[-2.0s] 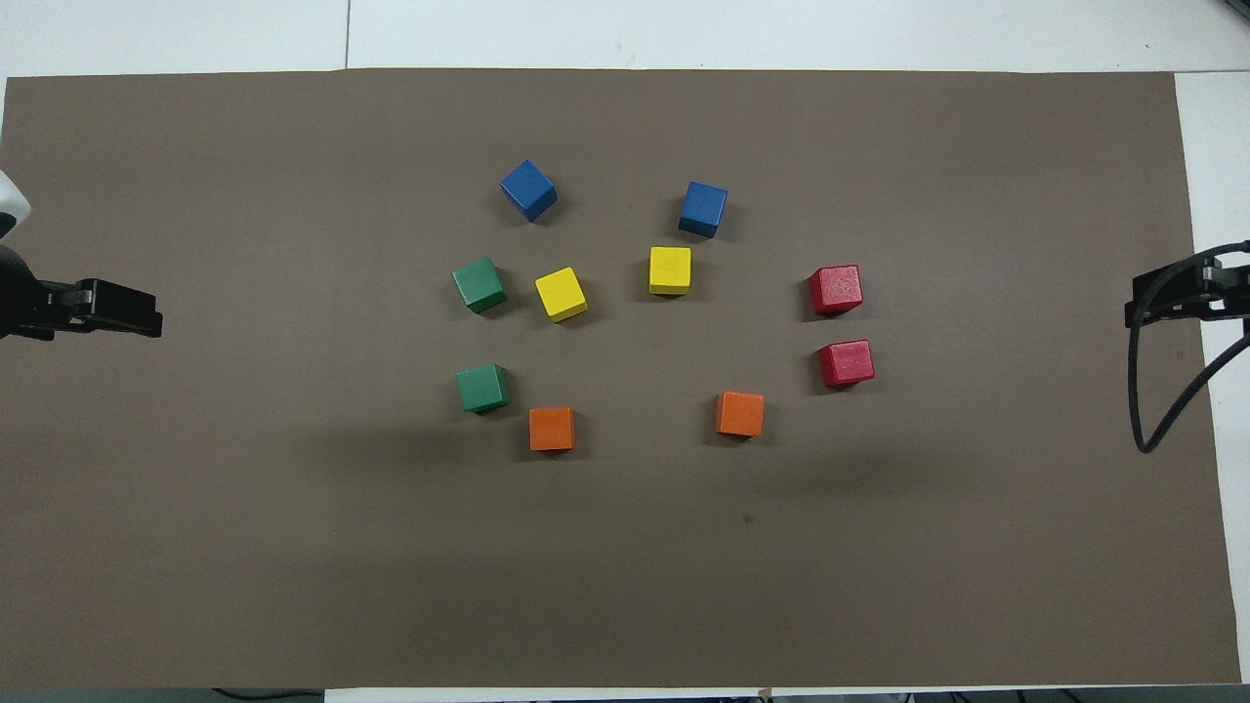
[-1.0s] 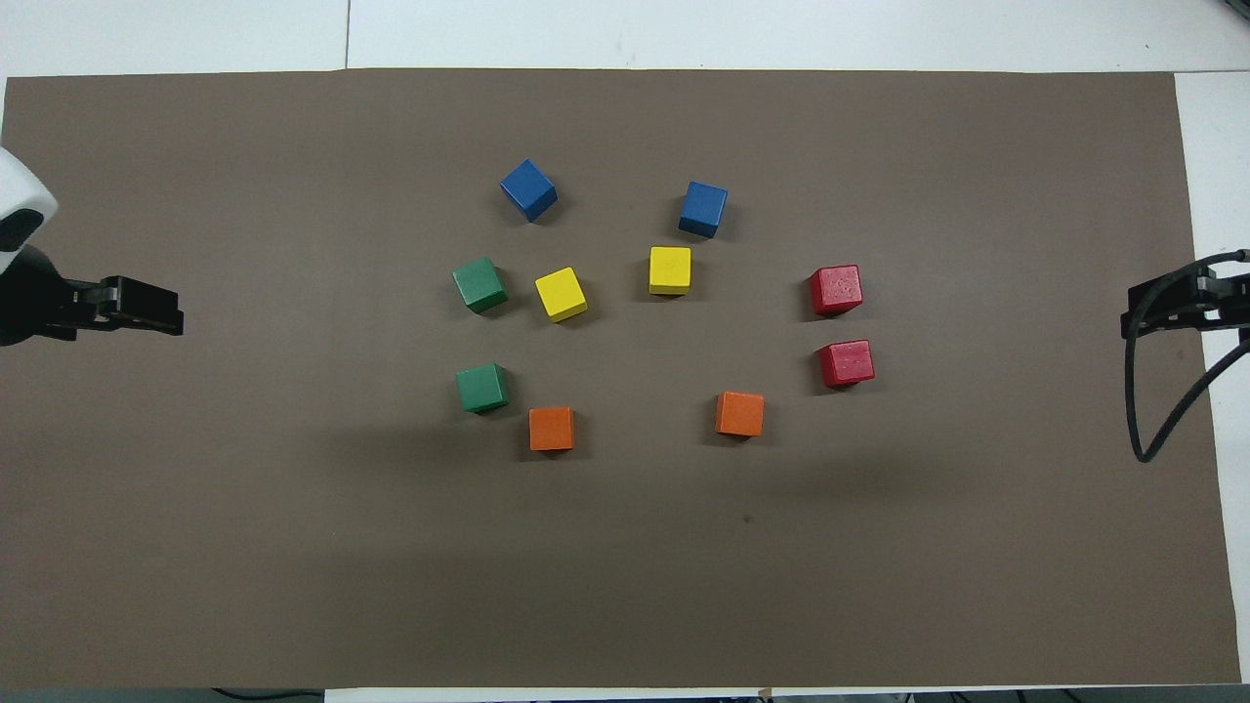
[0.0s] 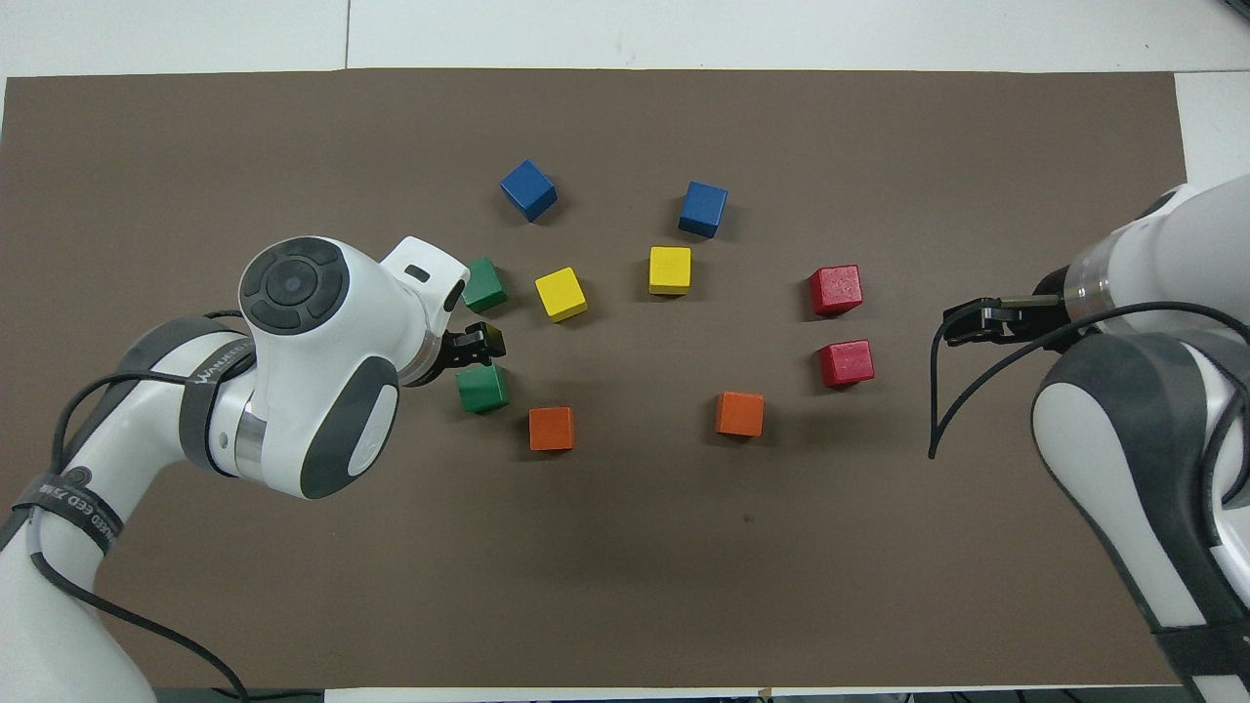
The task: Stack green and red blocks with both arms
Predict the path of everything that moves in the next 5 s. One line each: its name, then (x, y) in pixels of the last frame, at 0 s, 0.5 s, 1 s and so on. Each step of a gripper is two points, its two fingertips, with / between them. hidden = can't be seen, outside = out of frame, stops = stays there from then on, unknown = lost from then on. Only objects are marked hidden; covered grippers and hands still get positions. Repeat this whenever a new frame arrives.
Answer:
green block: (482, 389) (482, 389) (483, 389) (484, 391) (481, 390) (437, 378) (293, 343) (231, 328) (244, 333) stops
red block: (846, 363) (846, 363) (846, 363) (846, 363) (847, 363) (880, 354) (987, 322) (1026, 309) (1011, 317) stops
robot's left gripper: (482, 353)/(410, 373) (504, 363)/(436, 387) (516, 369)/(450, 392) (516, 371)/(451, 394) (515, 375)/(455, 397) (465, 370)/(426, 384) (274, 332)/(233, 339) (251, 329)/(210, 334) (265, 329)/(225, 333) (272, 337)/(232, 341) (274, 339)/(233, 344)
robot's right gripper: (1042, 338)/(954, 335) (954, 360)/(876, 357) (908, 364)/(835, 365) (886, 356)/(816, 358) (878, 356)/(810, 358) (873, 357)/(833, 357) (1024, 306)/(979, 309) (1048, 306)/(1007, 310) (1031, 310)/(992, 314) (1046, 311)/(987, 317) (1013, 264)/(938, 270)

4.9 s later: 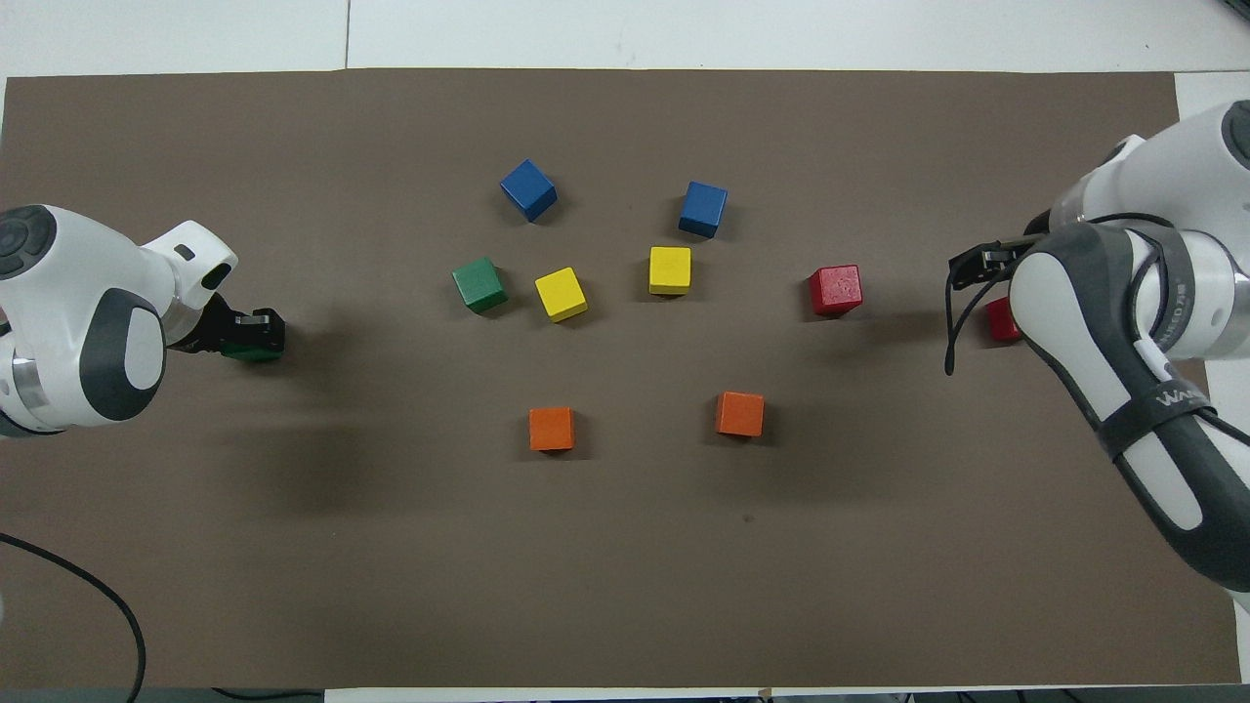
green block: (478, 285) (478, 285) (478, 285) (478, 285) (479, 286) (481, 289) (481, 289) (482, 289) (366, 297) (245, 307) (199, 316)
red block: (836, 289) (836, 289) (836, 289) (836, 289) hidden hidden hidden (1041, 291) (1039, 298) stops
robot's left gripper: (273, 340)/(234, 344) (278, 324)/(210, 332) (341, 266)/(271, 289) (462, 236)/(395, 267) (495, 250)/(430, 277) (509, 274)/(447, 298) (512, 276)/(451, 304) (505, 278)/(456, 303) (431, 275)/(390, 291) (267, 316)/(221, 318) (222, 322)/(178, 322)
robot's right gripper: (1031, 275)/(957, 280) (923, 245)/(846, 254) (882, 249)/(810, 260) (879, 269)/(810, 277) (870, 284)/(803, 291) (851, 295)/(813, 297) (936, 268)/(893, 270) (1053, 288)/(1009, 292) (1064, 309)/(1021, 313) stops

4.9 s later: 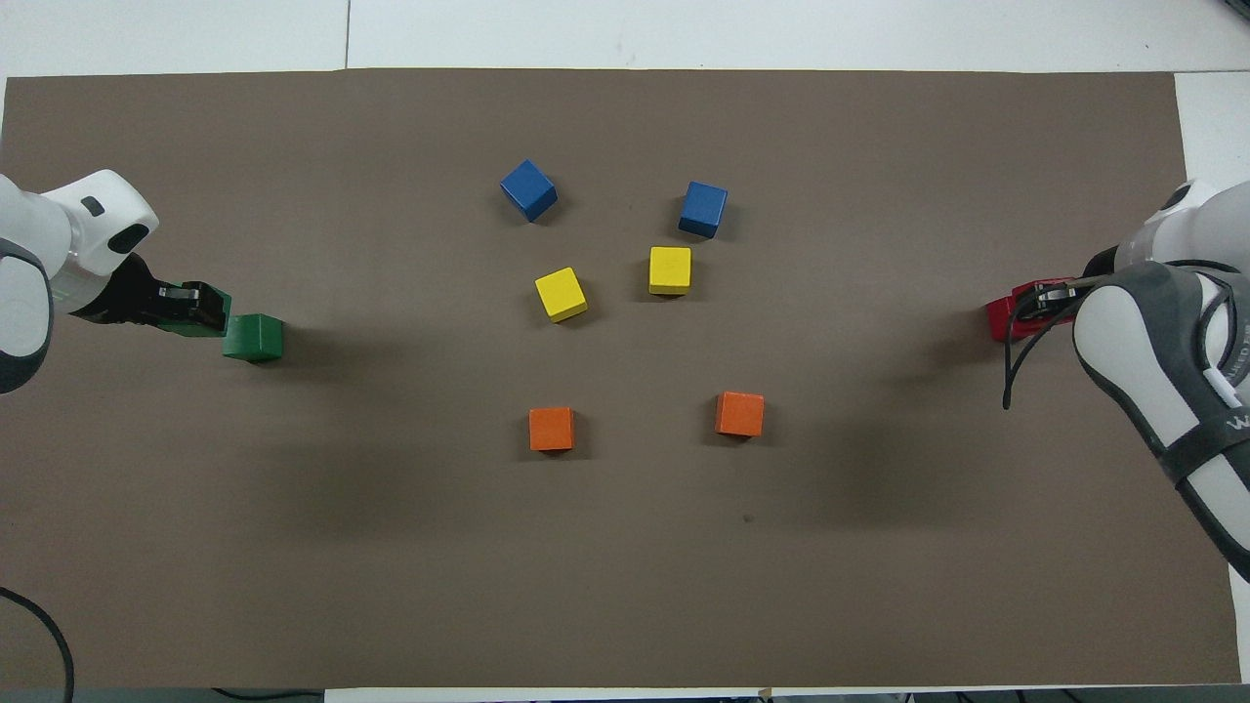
green block: (197, 314) (210, 325) (221, 331) stops
robot's left gripper: (214, 319)/(170, 320) (232, 328)/(189, 331) (241, 334)/(199, 338) (248, 335)/(206, 340) (243, 337)/(201, 341) (246, 338)/(204, 343) (256, 335)/(183, 343) (215, 318)/(134, 326) (146, 328)/(50, 337) (145, 338)/(48, 345) (156, 332)/(58, 337)

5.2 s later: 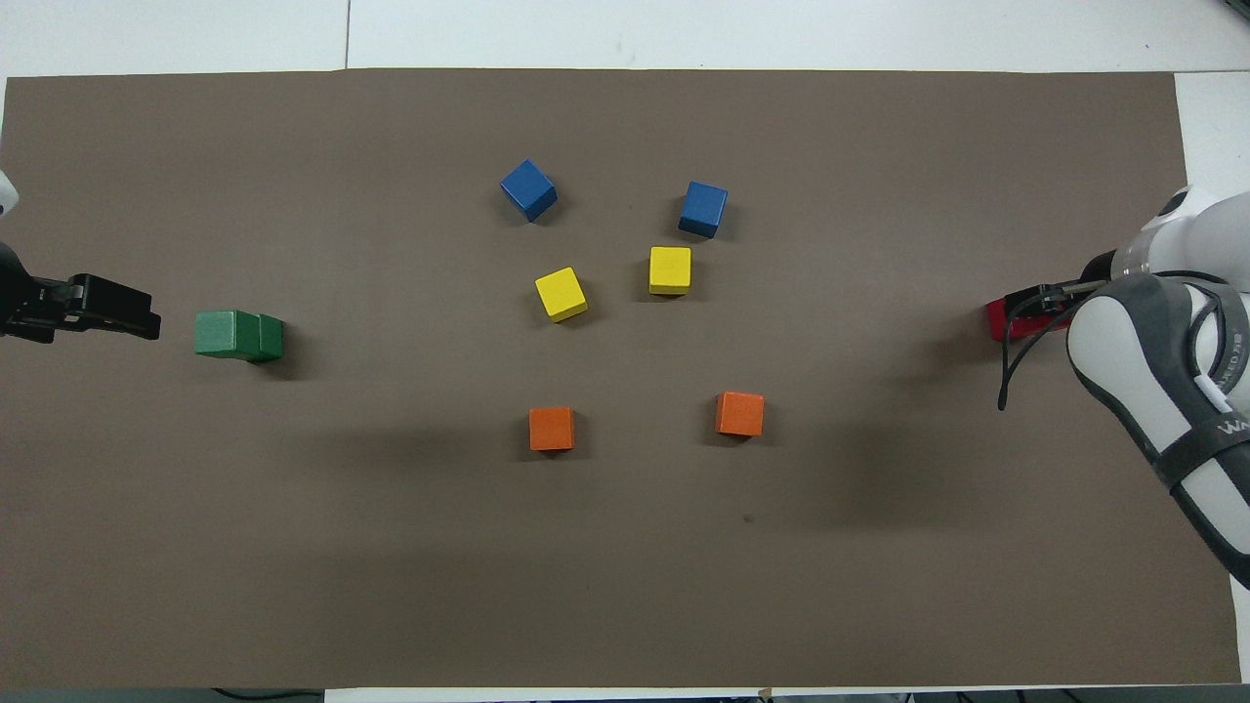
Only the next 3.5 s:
robot's right gripper: (1080, 305)/(1009, 311) (1113, 260)/(1032, 272) (1238, 298)/(1124, 320) (1200, 306)/(1093, 322) (1203, 306)/(1096, 320) (1201, 330)/(1095, 339) (1226, 333)/(1116, 339) (1225, 338)/(1116, 343)

